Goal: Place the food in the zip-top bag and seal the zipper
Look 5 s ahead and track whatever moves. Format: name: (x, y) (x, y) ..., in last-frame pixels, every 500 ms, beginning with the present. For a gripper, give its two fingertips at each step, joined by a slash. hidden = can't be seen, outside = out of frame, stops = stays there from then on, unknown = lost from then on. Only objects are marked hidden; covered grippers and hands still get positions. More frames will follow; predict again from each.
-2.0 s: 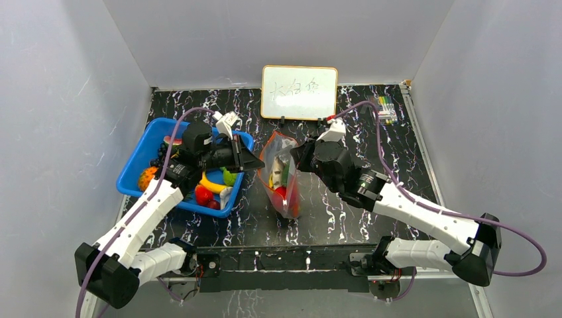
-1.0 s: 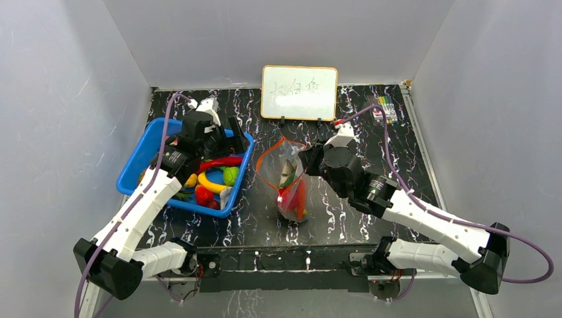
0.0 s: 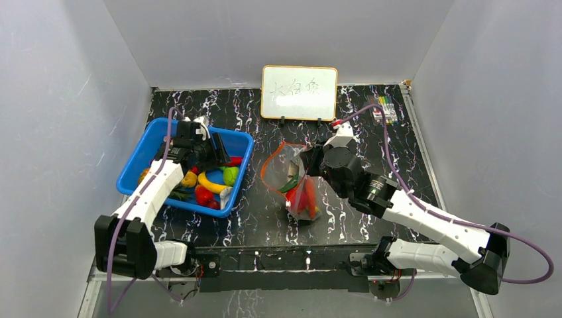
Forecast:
round bumpy green fruit: (231, 176) (231, 175) (231, 174) (231, 175) (230, 175) (229, 176) (227, 171) (226, 156) (241, 149) (255, 155) (264, 164)
yellow banana: (305, 199) (305, 199) (305, 199) (305, 199) (305, 199) (305, 199) (303, 199) (301, 199) (298, 199) (296, 197) (294, 195)
robot's left gripper: (218, 164)/(231, 161) (223, 174)/(237, 170) (226, 176)/(235, 174) (223, 170)/(227, 169) (220, 167)/(235, 163) (226, 175)/(237, 172) (220, 170)/(231, 167) (219, 150)/(231, 147) (240, 148)/(248, 146) (258, 158)/(265, 158) (258, 160)/(268, 159)
robot's right gripper: (302, 153)/(302, 153) (301, 153)/(301, 153) (300, 152)/(300, 152) (300, 152)/(300, 152) (299, 152)/(299, 152) (298, 152)/(298, 152) (297, 152)/(297, 152) (288, 152)/(288, 152) (282, 150)/(282, 150) (278, 150)/(278, 150) (278, 150)/(278, 150)

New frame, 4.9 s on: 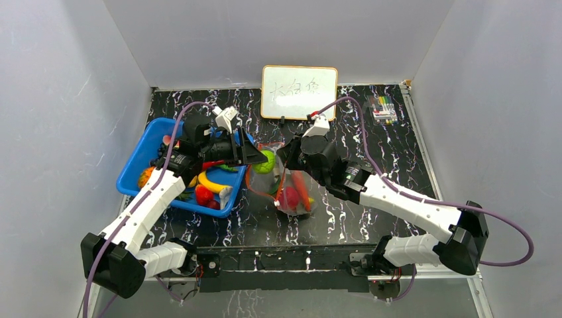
round bumpy green fruit: (263, 162) (270, 181) (272, 182) (278, 183) (282, 184) stops
long red chili pepper: (212, 164) (212, 164) (212, 164) (212, 164) (212, 164) (212, 164) (212, 164) (212, 164) (212, 163) (209, 161) (204, 154)
round red fruit: (288, 198) (285, 199) (287, 199) (292, 200) (296, 200) stops
robot's left gripper: (259, 160)/(267, 160) (257, 161)/(268, 160) (242, 152)/(260, 151) (218, 150)/(242, 144) (213, 156)/(225, 148) (216, 160)/(220, 152) (211, 166)/(213, 155) (209, 169)/(210, 161) (210, 167)/(210, 161) (208, 164)/(209, 160) (199, 154)/(200, 151)
robot's right gripper: (278, 151)/(278, 151) (278, 150)/(278, 150) (283, 151)/(283, 151) (290, 151)/(290, 151) (295, 153)/(295, 153) stops

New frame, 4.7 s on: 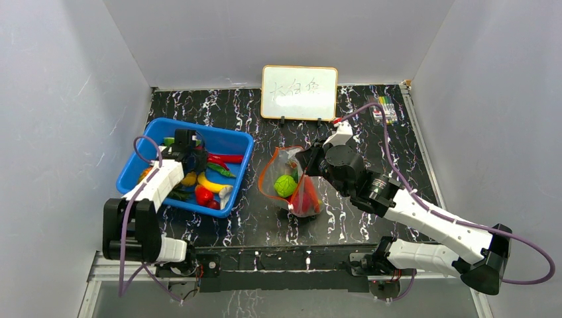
clear zip-top bag with orange zipper: (291, 182) (291, 182) (289, 183) (281, 181) (274, 178) (275, 177) (273, 176) (273, 175) (279, 174) (279, 174) (273, 177)
round bumpy green fruit: (285, 185) (284, 187) (283, 188) (276, 186) (269, 183) (268, 181) (265, 181) (263, 180) (267, 178) (268, 178) (261, 182)
long red chili pepper: (208, 160) (200, 150) (197, 137) (211, 121) (237, 123) (255, 142) (262, 154) (266, 164) (267, 170) (269, 171) (270, 178)
round red fruit: (299, 200) (299, 201) (299, 202) (291, 201) (284, 199) (285, 199) (283, 197) (280, 196) (285, 193) (285, 192) (278, 201)
robot's left gripper: (207, 162)/(207, 158) (196, 152)/(197, 149) (193, 140)/(195, 137) (210, 125)/(212, 124) (227, 119)/(229, 119) (253, 141)/(254, 142) (261, 156)/(262, 157) (267, 166)/(267, 168) (267, 175)/(268, 176) (268, 177)/(269, 179) (268, 178)/(270, 181)
robot's right gripper: (297, 154)/(297, 154) (295, 155)/(295, 155) (293, 155)/(293, 155) (288, 155)/(288, 155) (281, 150)/(281, 150) (279, 149)/(279, 149) (278, 148)/(278, 148) (276, 146)/(276, 146) stops

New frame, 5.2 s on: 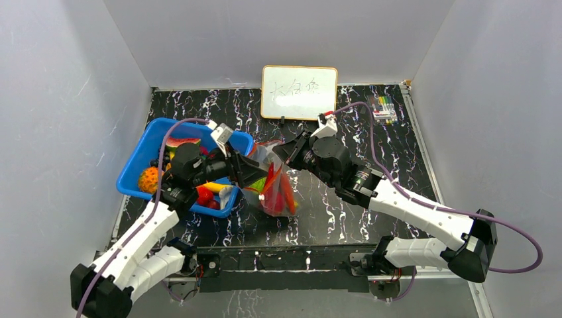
clear zip-top bag with orange zipper: (271, 178) (275, 178) (272, 178) (275, 178) (273, 175) (272, 170) (271, 169) (271, 168) (279, 174) (282, 187) (285, 188)
round bumpy green fruit: (258, 183) (265, 183) (265, 184) (268, 185) (269, 181) (275, 172) (276, 171) (277, 169) (284, 172) (286, 183) (288, 181)
long red chili pepper: (270, 180) (275, 180) (275, 181) (277, 180) (274, 179) (278, 168) (278, 165) (278, 163) (282, 168) (275, 193) (279, 193)
round red fruit: (275, 204) (283, 200) (282, 200) (286, 199) (279, 202) (281, 194) (281, 191) (282, 190) (296, 195) (300, 207) (301, 204)
yellow banana: (280, 196) (286, 193) (284, 194) hidden (271, 191) (268, 188) (266, 186) (266, 186) (276, 198) (284, 210) (285, 211)
robot's left gripper: (260, 165)/(268, 173) (247, 158)/(257, 164) (253, 165)/(255, 166) (256, 167)/(256, 167) (257, 155)/(257, 155) (253, 147)/(253, 147) (251, 145)/(251, 145) (250, 144)/(250, 144) (257, 140)/(266, 158) (277, 152)/(272, 180) (296, 162)/(286, 188)
robot's right gripper: (274, 148)/(274, 148) (277, 149)/(277, 149) (278, 149)/(278, 149) (278, 150)/(278, 150) (272, 160)/(279, 158) (285, 178)/(297, 168) (288, 184)/(295, 175) (292, 179)/(293, 178) (295, 181)/(296, 181) (290, 189)/(290, 189) (291, 181)/(291, 180)

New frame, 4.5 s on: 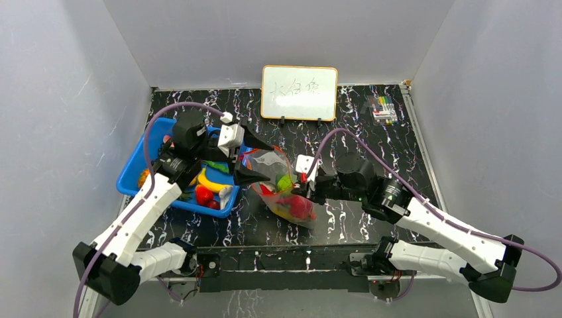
round red fruit: (300, 207) (301, 204) (304, 201) (306, 199) (306, 199) (306, 199) (307, 200) (308, 201) stops
robot's left gripper: (275, 151)/(271, 178) (293, 163)/(283, 189) (299, 169)/(297, 175) (299, 169)/(299, 169) (297, 172)/(297, 172) (298, 166)/(294, 178) (301, 171)/(296, 181) (300, 176)/(299, 178) (302, 175)/(301, 176) (300, 177)/(300, 179) (303, 170)/(299, 181)
robot's right gripper: (291, 190)/(291, 189) (291, 183)/(291, 182) (297, 177)/(297, 176) (299, 181)/(301, 178) (303, 175)/(303, 174) (299, 179)/(299, 179) (297, 180)/(297, 180) (296, 180)/(296, 180) (299, 180)/(299, 180) stops

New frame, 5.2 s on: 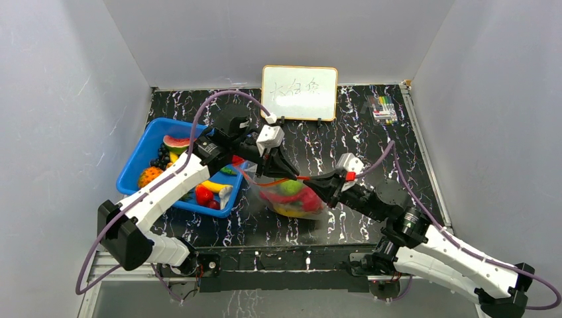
clear zip-top bag with orange zipper: (285, 191) (286, 194) (287, 194) (287, 195) (287, 195) (287, 195) (287, 195) (286, 197) (291, 199) (295, 195) (302, 196)
round bumpy green fruit: (291, 186) (292, 188) (293, 189) (293, 191) (293, 191) (293, 191) (293, 191) (295, 191) (299, 190) (301, 187) (307, 188)
long red chili pepper: (281, 198) (283, 201) (284, 202) (284, 203) (284, 204) (285, 204) (285, 203) (286, 205) (292, 206) (295, 204) (303, 206)
round red fruit: (312, 201) (312, 205) (312, 207) (313, 208) (313, 208) (313, 208) (313, 208) (316, 204) (325, 199) (326, 190) (332, 190)
yellow banana: (292, 212) (294, 215) (294, 216) (294, 217) (295, 217) (295, 217) (295, 217) (298, 217) (304, 218) (305, 213) (313, 216)
robot's left gripper: (298, 177)/(298, 177) (297, 178)/(297, 178) (297, 179)/(297, 179) (296, 180)/(295, 183) (296, 178)/(293, 185) (296, 177)/(294, 184) (295, 183)/(295, 183) (294, 180)/(294, 180) (292, 178)/(292, 178) (285, 183)/(285, 183) (275, 190)/(275, 191)
robot's right gripper: (304, 179)/(304, 179) (300, 184)/(302, 181) (295, 183)/(296, 180) (296, 182)/(296, 182) (297, 183)/(297, 183) (297, 183)/(297, 183) (295, 182)/(295, 182) (304, 177)/(304, 177) (314, 170)/(314, 170) (321, 164)/(321, 164) (340, 161)/(340, 161)

